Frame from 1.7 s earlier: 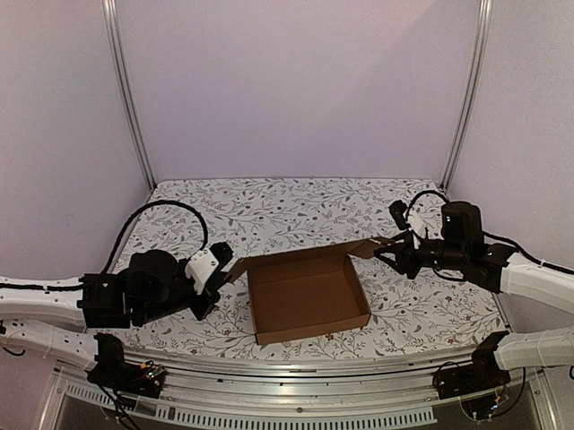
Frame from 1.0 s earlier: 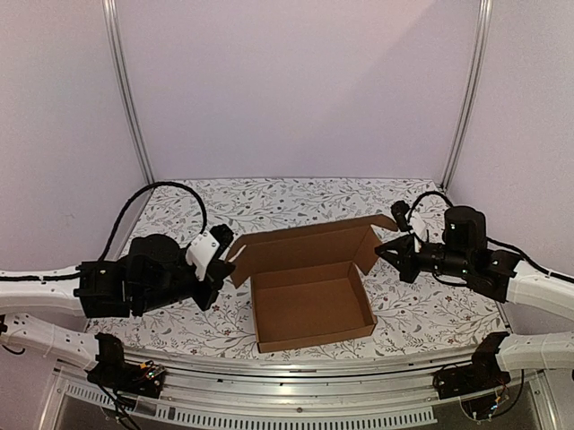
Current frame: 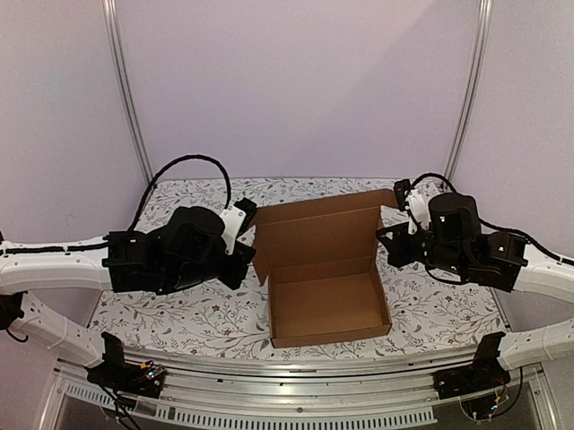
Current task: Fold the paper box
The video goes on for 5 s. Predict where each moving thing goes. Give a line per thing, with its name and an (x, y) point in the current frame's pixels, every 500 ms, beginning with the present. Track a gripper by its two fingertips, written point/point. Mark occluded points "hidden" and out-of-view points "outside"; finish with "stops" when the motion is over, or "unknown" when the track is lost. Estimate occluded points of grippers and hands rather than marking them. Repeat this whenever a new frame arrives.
brown cardboard box: (323, 269) (321, 272) (318, 276) (318, 282) (319, 289) (324, 296) (328, 297) (330, 297) (335, 294) (345, 298) (350, 300)
robot's left gripper: (253, 252)/(254, 253) (255, 244)/(256, 244) (260, 255)/(261, 255) (258, 272)/(259, 272) (259, 291)/(259, 292) (262, 298)/(263, 298) (263, 296)/(264, 296) (267, 294)/(268, 294) (273, 292)/(274, 292) (283, 292)/(284, 293) (275, 301)/(283, 307)
robot's right gripper: (376, 234)/(377, 234) (371, 238)/(371, 238) (370, 248)/(370, 248) (371, 264)/(371, 264) (371, 280)/(373, 280) (366, 286)/(383, 281) (391, 292)/(408, 284) (398, 259)/(410, 250) (356, 229)/(368, 222) (328, 245)/(338, 241) (330, 261)/(338, 258)

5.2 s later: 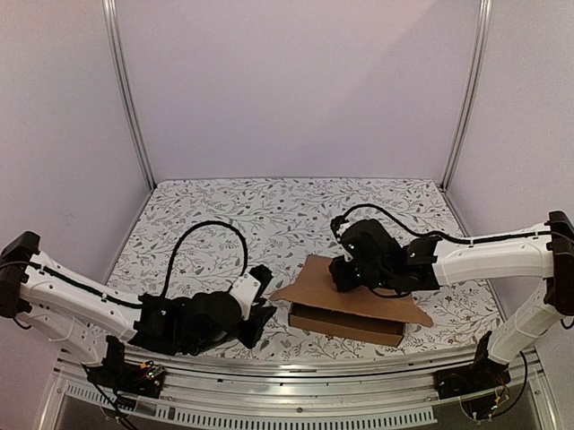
brown cardboard box: (351, 300) (348, 303) (347, 310) (348, 311) (350, 313) (347, 312) (340, 310) (310, 302) (292, 301) stops
robot's left gripper: (265, 301)/(275, 308) (235, 293)/(247, 300) (240, 285)/(254, 294) (258, 266)/(279, 280) (267, 261)/(291, 273) (285, 278)/(306, 285) (289, 288)/(307, 291) (257, 296)/(276, 298) (232, 301)/(253, 303) (224, 292)/(247, 293) (221, 301)/(246, 298)
robot's right gripper: (332, 267)/(339, 265) (328, 277)/(333, 275) (328, 286)/(333, 285) (353, 279)/(372, 273) (401, 286)/(435, 280) (396, 308)/(429, 309) (373, 306)/(400, 310) (341, 291)/(362, 294) (318, 283)/(337, 285) (327, 278)/(348, 279) (334, 280)/(344, 281)

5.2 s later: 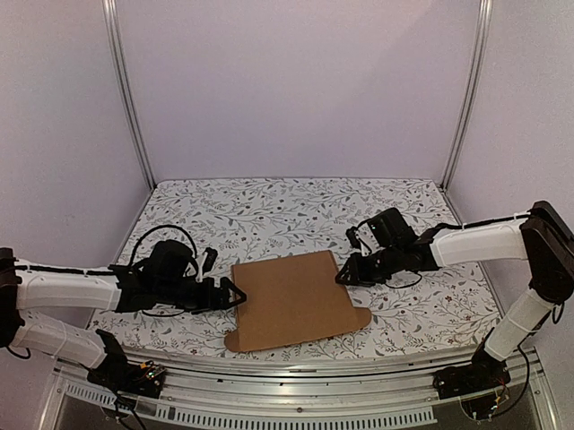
brown cardboard box: (292, 302) (296, 303) (300, 305) (305, 306) (307, 304) (308, 303) (305, 298) (291, 285) (286, 290) (282, 295) (279, 298)
robot's left gripper: (221, 302)/(245, 297) (229, 306)/(253, 299) (234, 311)/(258, 301) (245, 309)/(264, 294) (255, 304)/(268, 288) (259, 299)/(267, 286) (256, 291)/(262, 278) (242, 277)/(244, 262) (235, 267)/(231, 253) (233, 272)/(228, 259) (232, 274)/(227, 261)
robot's right gripper: (339, 279)/(343, 279) (347, 279)/(347, 279) (352, 281)/(353, 281) (360, 284)/(360, 284) (363, 284)/(363, 284) (365, 285)/(365, 285) (371, 287)/(377, 288) (379, 246)/(397, 235) (395, 287)/(398, 235) (380, 311)/(382, 255) (363, 311)/(360, 277)

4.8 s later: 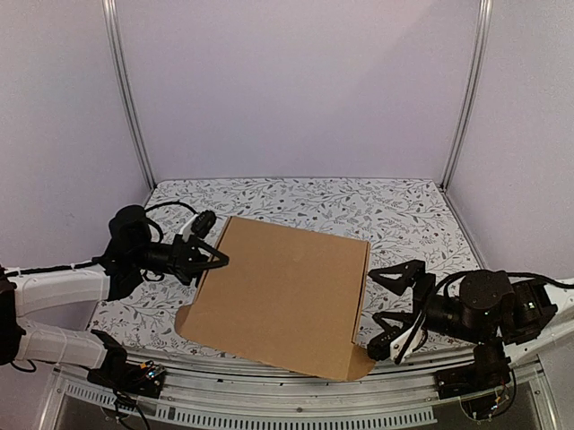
brown cardboard box: (281, 297) (276, 300) (273, 303) (269, 313) (268, 321) (270, 327) (270, 326) (272, 321) (288, 302) (300, 279) (298, 272)
robot's left gripper: (232, 272)/(227, 260) (231, 273)/(225, 261) (229, 272)/(221, 260) (225, 278)/(215, 268) (225, 284)/(214, 276) (226, 287)/(215, 280) (227, 288)/(216, 281) (227, 279)/(212, 271) (205, 248)/(214, 247) (169, 224)/(185, 228) (185, 235)/(202, 238)
robot's right gripper: (373, 315)/(369, 273) (354, 308)/(351, 277) (347, 313)/(343, 282) (355, 316)/(357, 278) (355, 330)/(350, 303) (347, 338)/(336, 324) (345, 336)/(338, 327) (346, 335)/(343, 321) (363, 332)/(365, 304) (363, 316)/(369, 283) (353, 316)/(355, 292)

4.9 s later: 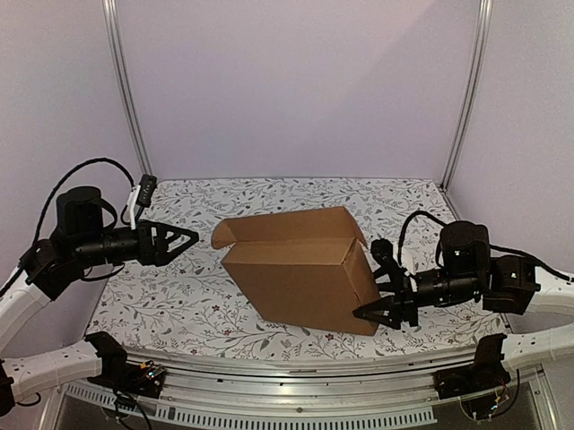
brown cardboard box: (299, 271) (296, 278) (293, 286) (292, 288) (290, 287) (282, 286) (276, 284) (278, 285) (281, 287) (284, 288) (290, 288)
robot's left gripper: (181, 233)/(199, 237) (200, 246)/(214, 249) (206, 252)/(212, 253) (204, 254)/(211, 257) (210, 257)/(210, 257) (208, 253)/(208, 253) (208, 250)/(209, 250) (211, 252)/(211, 252) (214, 254)/(214, 254) (216, 256)/(217, 256) (222, 260)/(222, 260)
robot's right gripper: (355, 313)/(358, 288) (354, 322)/(354, 299) (354, 325)/(354, 302) (354, 325)/(353, 302) (351, 324)/(351, 301) (336, 324)/(339, 300) (326, 322)/(330, 298) (329, 324)/(333, 301) (331, 326)/(336, 303) (333, 326)/(338, 304) (338, 317)/(351, 290)

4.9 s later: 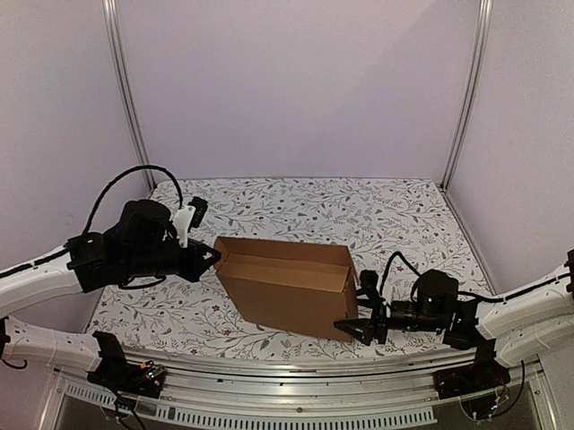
brown cardboard box: (289, 288) (294, 288) (296, 293) (300, 291) (305, 290) (305, 290) (309, 289) (307, 288) (308, 286) (310, 285) (313, 285)
robot's left gripper: (219, 257)/(220, 257) (223, 260)/(224, 260) (226, 260)/(227, 260) (231, 264)/(231, 264) (228, 264)/(229, 264) (229, 264)/(229, 264) (235, 263)/(235, 263) (237, 262)/(237, 262) (239, 266)/(240, 266) (243, 268)/(244, 268) (246, 269)/(247, 269)
robot's right gripper: (336, 322)/(344, 297) (347, 309)/(364, 277) (371, 285)/(389, 259) (378, 286)/(396, 265) (388, 259)/(401, 243) (368, 259)/(383, 249) (378, 258)/(379, 258) (373, 261)/(373, 261) (375, 257)/(375, 257) stops

